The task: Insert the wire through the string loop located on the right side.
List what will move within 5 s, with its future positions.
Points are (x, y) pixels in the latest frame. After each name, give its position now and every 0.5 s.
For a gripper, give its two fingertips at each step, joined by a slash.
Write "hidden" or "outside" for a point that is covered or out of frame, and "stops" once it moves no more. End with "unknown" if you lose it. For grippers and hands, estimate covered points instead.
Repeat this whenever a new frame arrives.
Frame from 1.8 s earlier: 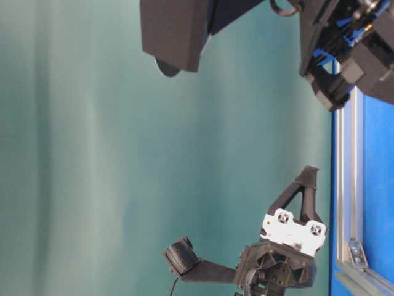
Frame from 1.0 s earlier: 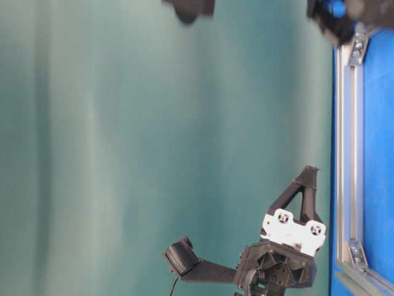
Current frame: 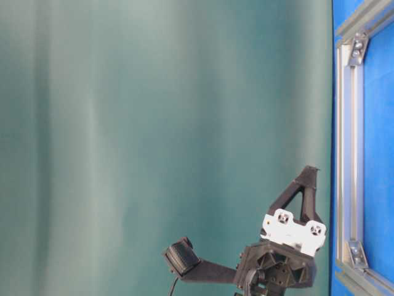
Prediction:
left gripper: (315, 167)/(312, 166) (315, 167)/(312, 166) (315, 167)/(312, 166) (315, 167)/(312, 166) (315, 167)/(312, 166) (315, 167)/(312, 166) (315, 167)/(312, 166) (315, 167)/(312, 166) (321, 163)/(319, 162) (355, 153)/(352, 152) (387, 132)/(383, 131)

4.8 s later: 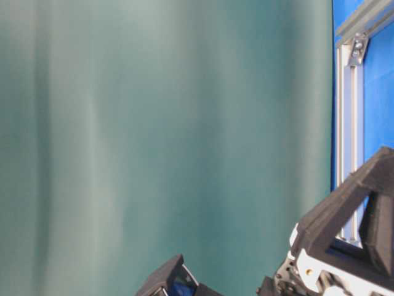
left gripper: (392, 150)/(388, 149) (379, 100)/(374, 99) (365, 27)/(360, 26) (364, 8)/(357, 9) (376, 3)/(362, 16) (393, 15)/(393, 37) (393, 15)/(393, 37) (393, 15)/(393, 37) (393, 16)/(393, 33) (393, 18)/(393, 25) (393, 31)/(393, 32)

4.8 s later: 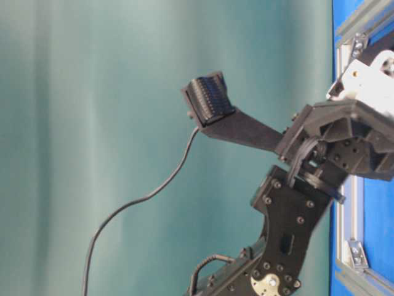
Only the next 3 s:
left gripper: (393, 18)/(393, 20) (393, 52)/(393, 53) outside outside outside outside outside

